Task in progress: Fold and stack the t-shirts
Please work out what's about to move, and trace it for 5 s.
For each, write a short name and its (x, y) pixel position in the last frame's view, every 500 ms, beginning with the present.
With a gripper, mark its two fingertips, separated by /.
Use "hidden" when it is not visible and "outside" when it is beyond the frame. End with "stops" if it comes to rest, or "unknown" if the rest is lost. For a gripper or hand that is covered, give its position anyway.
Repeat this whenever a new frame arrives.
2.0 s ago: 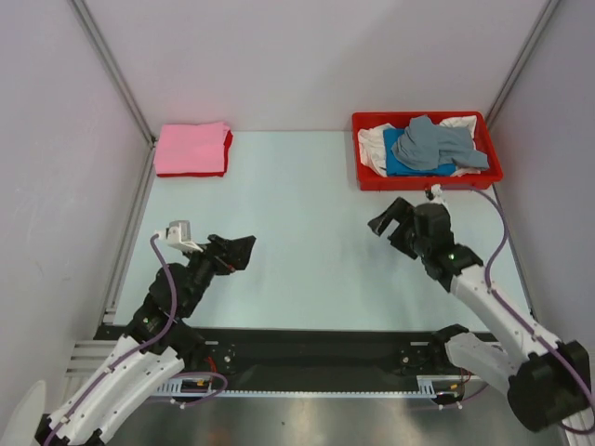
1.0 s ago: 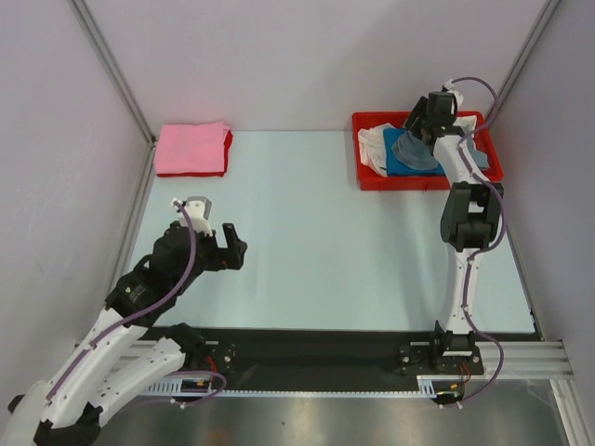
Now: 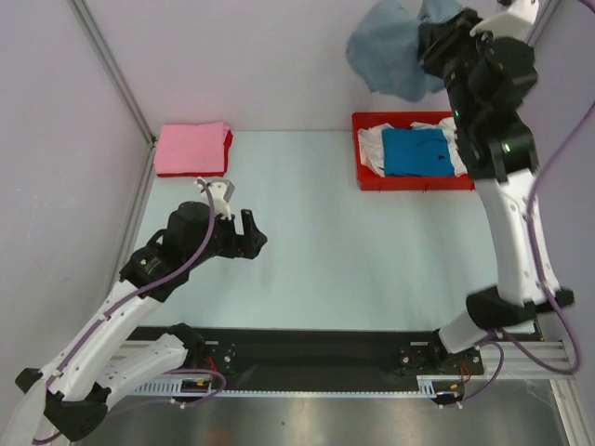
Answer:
grey-blue t-shirt: (402, 46) (351, 163) (300, 279) (309, 271) (319, 261) (321, 256) (318, 254) (325, 244) stops
robot's left gripper: (236, 232)/(265, 236) (234, 236)/(261, 234) (289, 281)/(311, 283) (308, 315)/(330, 331) (308, 315)/(308, 315) (265, 228)/(265, 228) (232, 168)/(232, 168) (207, 166)/(238, 161) (194, 267)/(212, 254) (195, 287)/(208, 272) (208, 269)/(208, 269)
robot's right gripper: (425, 27)/(431, 29) (357, 248)/(386, 253) (368, 270)/(380, 274) (365, 276)/(379, 281) (371, 272)/(371, 272) (447, 231)/(447, 231) (440, 218)/(440, 218) (421, 205)/(448, 217) (396, 294)/(401, 297) (387, 299)/(397, 305) (386, 298)/(397, 304)

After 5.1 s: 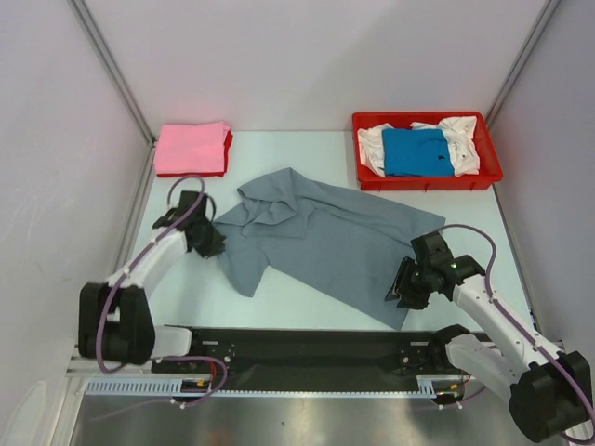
grey-blue t-shirt: (327, 240) (327, 240) (326, 240) (325, 240) (325, 240) (326, 240) (328, 240) (332, 239) (333, 239) (335, 238) (307, 225)
robot's left gripper: (223, 250)/(223, 250) (224, 237)/(242, 226) (235, 233)/(249, 227) (241, 246)/(255, 242) (247, 242)/(261, 238) (250, 243)/(254, 242) (249, 232)/(249, 232) (248, 240)/(248, 240) (248, 239)/(248, 239) (247, 235)/(247, 235) (229, 164)/(229, 164)
robot's right gripper: (386, 298)/(397, 304) (386, 295)/(397, 301) (386, 295)/(396, 301) (386, 292)/(396, 299) (389, 292)/(399, 299) (392, 293)/(402, 300) (402, 300)/(411, 309) (396, 314)/(406, 326) (395, 323)/(404, 334) (398, 329)/(398, 329) (398, 248)/(398, 248)

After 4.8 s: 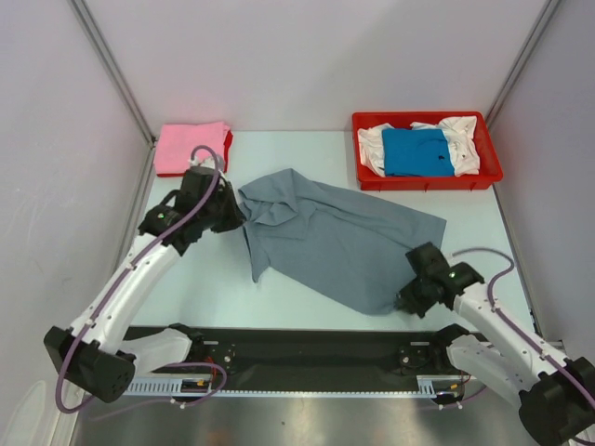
grey-blue t-shirt: (337, 237) (274, 211) (235, 205) (223, 223) (211, 241) (232, 259) (276, 265) (309, 253) (305, 230) (257, 197) (263, 197)
robot's left gripper: (244, 217)/(244, 217) (183, 95)/(183, 95) outside (69, 42)/(69, 42) outside outside (253, 116)/(253, 116) (276, 105)/(276, 105) (263, 79)/(263, 79) (142, 38)/(142, 38) outside
robot's right gripper: (397, 307)/(397, 307) (403, 213)/(403, 213) (440, 201)/(440, 201) (420, 162)/(420, 162) (438, 189)/(438, 189) (441, 184)/(441, 184) (405, 213)/(405, 213) (427, 201)/(427, 201) (429, 190)/(429, 190) (429, 185)/(429, 185) (484, 142)/(484, 142)

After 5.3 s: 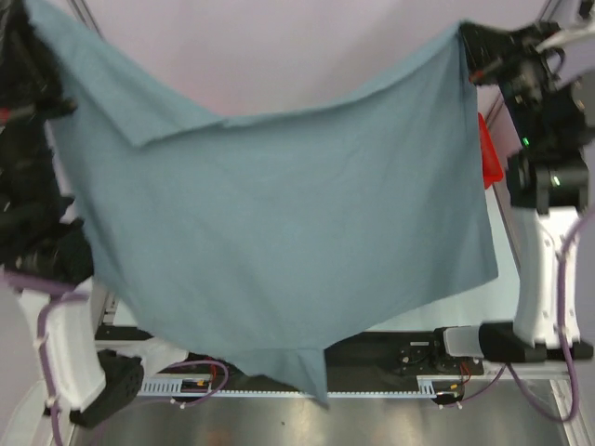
grey-blue t-shirt: (279, 204) (281, 117) (291, 174) (301, 232) (310, 284) (309, 278) (309, 272) (307, 273) (307, 284) (307, 290) (307, 293)
robot's left gripper: outside outside outside (97, 41)/(97, 41) (226, 155)/(226, 155) (232, 139)/(232, 139) (231, 131)/(231, 131) (232, 133)/(232, 133) (221, 173)/(221, 173) (215, 229)/(215, 229) (206, 250)/(206, 250)
robot's right gripper: (468, 23)/(468, 23) outside (570, 74)/(570, 74) (459, 104)/(459, 104) (409, 187)/(409, 187) (412, 167)/(412, 167) (412, 174)/(412, 174) (413, 173)/(413, 173) (420, 201)/(420, 201) (421, 212)/(421, 212) (423, 215)/(423, 215)

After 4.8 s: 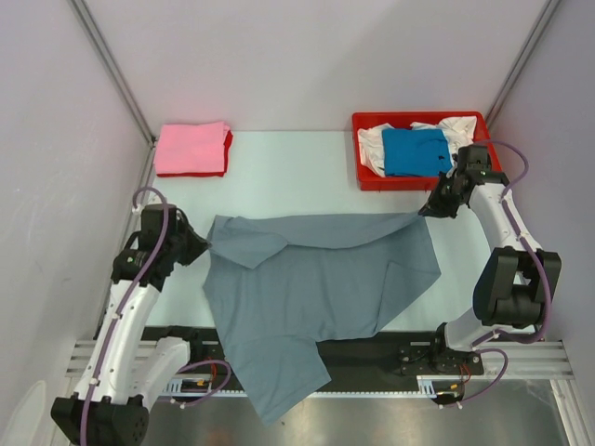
grey-blue t-shirt: (307, 292) (307, 294) (307, 294) (307, 294) (307, 293) (301, 284) stops
robot's left gripper: (208, 243)/(208, 243) (209, 268)/(214, 263) (203, 234)/(224, 223) (202, 221)/(219, 212) (218, 223)/(221, 221) (207, 207)/(207, 207) (191, 215)/(206, 206) (203, 223)/(216, 217) (204, 226)/(218, 219) stops
robot's right gripper: (422, 213)/(422, 213) (424, 216)/(424, 216) (419, 214)/(433, 222) (412, 213)/(426, 220) (414, 218)/(427, 224) (412, 205)/(416, 207) (402, 216)/(421, 220) (376, 255)/(382, 256) (378, 255)/(386, 256) (385, 255)/(386, 255) (427, 290)/(427, 290)

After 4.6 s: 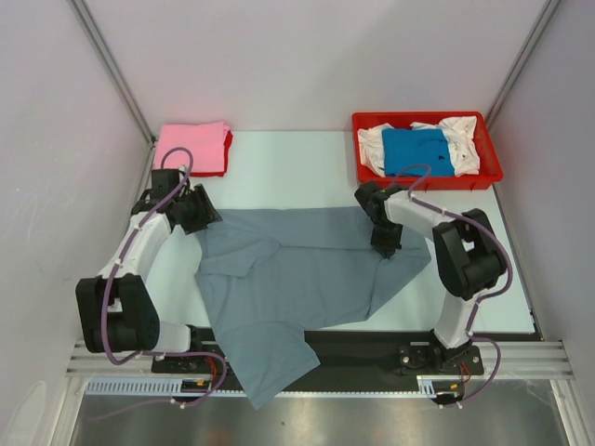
grey-blue t-shirt: (297, 281) (302, 281) (308, 281) (309, 282) stops
robot's left gripper: (207, 225)/(220, 219) (209, 226)/(222, 220) (207, 229)/(221, 222) (196, 227)/(209, 219) (200, 223)/(210, 216) (202, 219)/(210, 213) (203, 220)/(211, 214) (205, 222)/(214, 215) (208, 215)/(211, 213) stops
robot's right gripper: (389, 256)/(389, 256) (436, 295)/(436, 295) (435, 268)/(458, 296) (410, 226)/(417, 230) (405, 207)/(414, 211) (407, 209)/(415, 212) (407, 211)/(413, 213) (407, 209)/(413, 211) (409, 207)/(410, 207) (413, 207)/(413, 207) (412, 197)/(412, 197)

